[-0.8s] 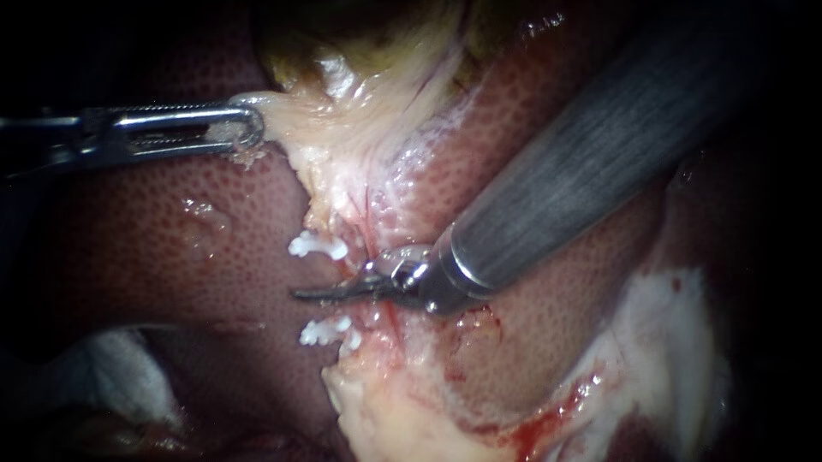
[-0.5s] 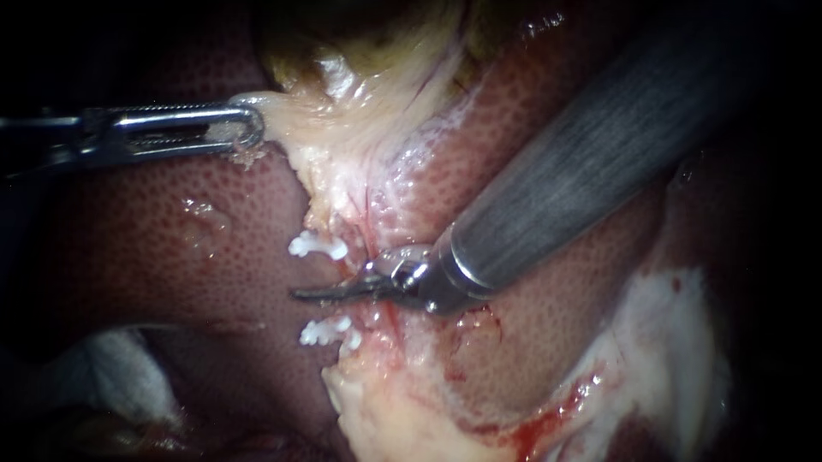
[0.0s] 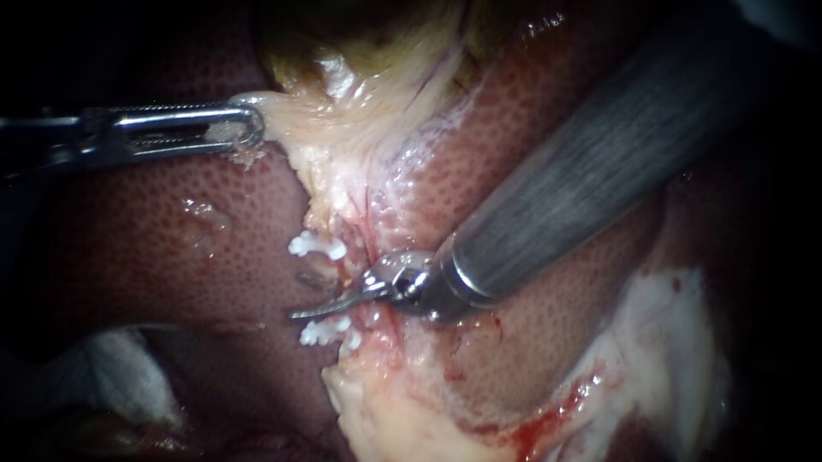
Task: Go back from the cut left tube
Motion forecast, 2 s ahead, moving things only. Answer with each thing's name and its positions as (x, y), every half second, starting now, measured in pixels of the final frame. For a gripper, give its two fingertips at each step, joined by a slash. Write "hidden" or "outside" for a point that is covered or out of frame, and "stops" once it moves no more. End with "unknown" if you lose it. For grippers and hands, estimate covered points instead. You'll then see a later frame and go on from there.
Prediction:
gallbladder with fatty neck: (363, 80) (363, 80) (369, 83) (375, 87) (380, 90)
left gripper: (262, 128)/(252, 108) (262, 128)/(252, 108) (277, 136)/(265, 116) (291, 144)/(277, 123) (303, 150)/(288, 130)
right gripper: (289, 316)/(298, 275) (322, 348)/(317, 325) (390, 329)/(384, 293) (458, 311)/(451, 261) (512, 296)/(505, 235)

